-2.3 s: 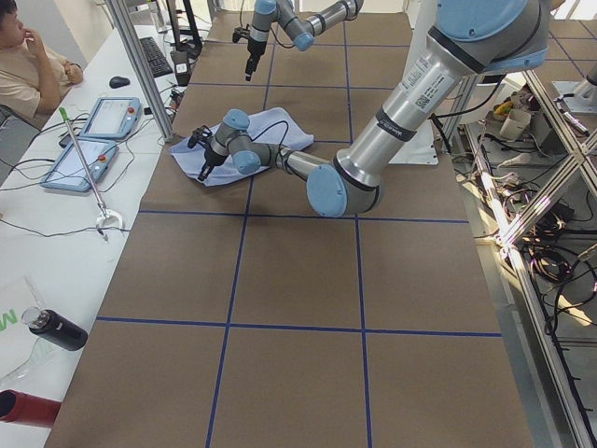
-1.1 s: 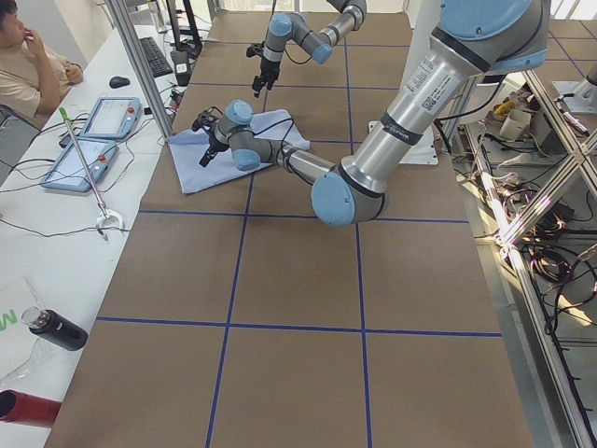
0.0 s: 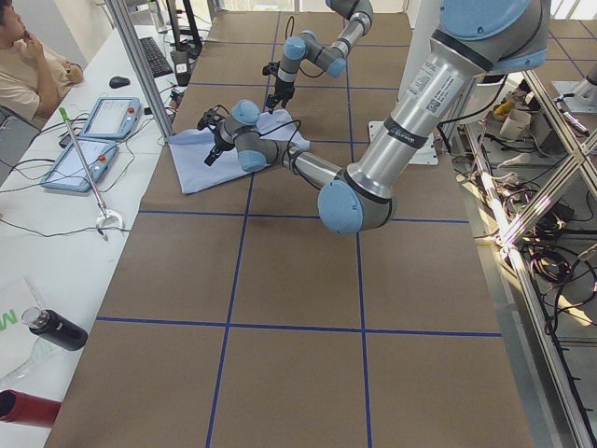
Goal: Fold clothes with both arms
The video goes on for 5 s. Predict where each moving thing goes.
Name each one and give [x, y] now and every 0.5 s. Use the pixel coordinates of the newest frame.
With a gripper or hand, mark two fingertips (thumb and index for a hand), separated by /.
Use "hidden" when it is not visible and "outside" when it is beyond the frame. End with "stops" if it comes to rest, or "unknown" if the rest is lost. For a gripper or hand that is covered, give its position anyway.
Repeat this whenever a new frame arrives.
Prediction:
light blue shirt: [233, 151] [233, 152] [233, 152] [233, 152] [233, 152] [237, 151] [246, 147] stops
human hand on the left: [23, 36]/[21, 29] [25, 39]/[22, 32] [26, 41]/[23, 34] [33, 46]/[32, 40] [62, 63]/[68, 60] [71, 71]/[80, 70] [70, 72]/[80, 73] [69, 74]/[80, 76] stops
robot's left gripper: [208, 163]/[221, 148] [208, 163]/[221, 148] [208, 163]/[220, 148] [208, 165]/[221, 150] [209, 167]/[221, 151] [210, 164]/[223, 148] [226, 160]/[238, 143] [244, 160]/[255, 142] stops
robot's right gripper: [271, 114]/[282, 108] [273, 117]/[284, 111] [275, 120]/[286, 113] [276, 121]/[286, 115] [280, 120]/[281, 119] [281, 117]/[281, 117] [303, 115]/[303, 115] [310, 110]/[310, 110] [287, 103]/[287, 103] [278, 108]/[284, 101] [281, 110]/[289, 102]

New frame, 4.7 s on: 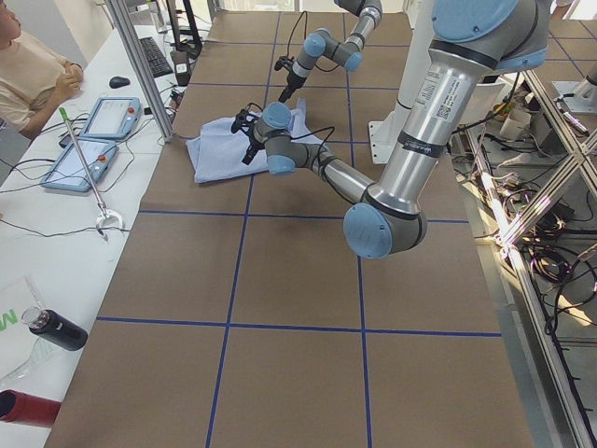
light blue shirt: [250, 146] [250, 146] [250, 146] [250, 146] [253, 144] [258, 142] [261, 141] stops
robot's left gripper: [246, 160]/[257, 142] [246, 159]/[257, 141] [246, 159]/[257, 141] [246, 159]/[257, 141] [246, 160]/[257, 141] [255, 156]/[264, 137] [296, 158]/[302, 138] [323, 165]/[325, 146] [323, 163]/[325, 145] [323, 164]/[324, 147] [323, 160]/[323, 150]
robot's right gripper: [279, 108]/[286, 100] [282, 112]/[290, 105] [286, 115]/[292, 108] [287, 115]/[292, 111] [290, 113]/[291, 113] [304, 112]/[304, 112] [310, 112]/[310, 112] stops

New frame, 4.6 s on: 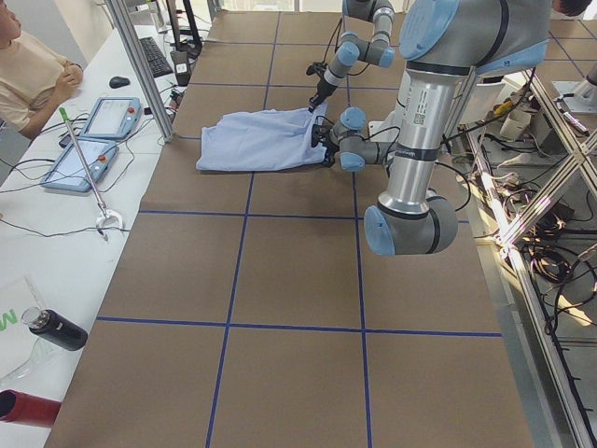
light blue shirt: [261, 141] [264, 138] [272, 135] [288, 133] [286, 138] [284, 142] [280, 142] [275, 141] stops
robot's left gripper: [323, 164]/[324, 147] [323, 159]/[323, 151] [328, 143]/[328, 143] [349, 118]/[349, 118] [332, 112]/[332, 111] [290, 128]/[290, 127] [269, 145]/[269, 145] [260, 157]/[261, 154] [249, 157]/[257, 143] [243, 156]/[258, 142] [221, 186]/[244, 175]
robot's right gripper: [310, 112]/[310, 112] [310, 111]/[310, 111] [320, 101]/[320, 101] [334, 85]/[334, 85] [319, 78]/[319, 78] [289, 91]/[289, 91] [262, 108]/[262, 108] [254, 115]/[256, 114] [246, 107]/[255, 99] [257, 62]/[264, 51] [276, 18]/[277, 8]

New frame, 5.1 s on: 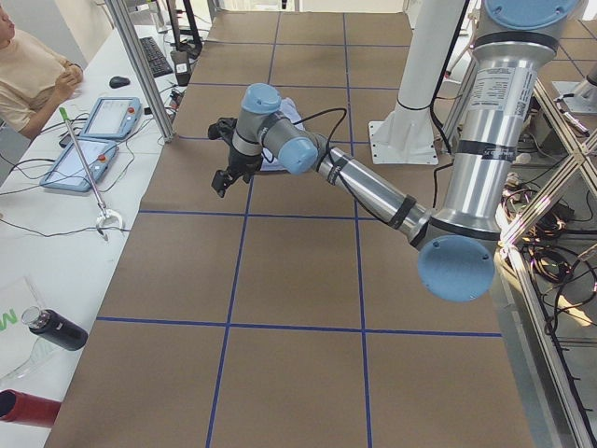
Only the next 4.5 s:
robot's left gripper: [221, 196]/[245, 184] [224, 229]/[246, 213] [231, 271]/[250, 246] [249, 330]/[266, 298] [261, 341]/[274, 307] [255, 341]/[271, 307] [256, 344]/[272, 311] stops
robot's right gripper: [285, 10]/outside [311, 2]/outside stops

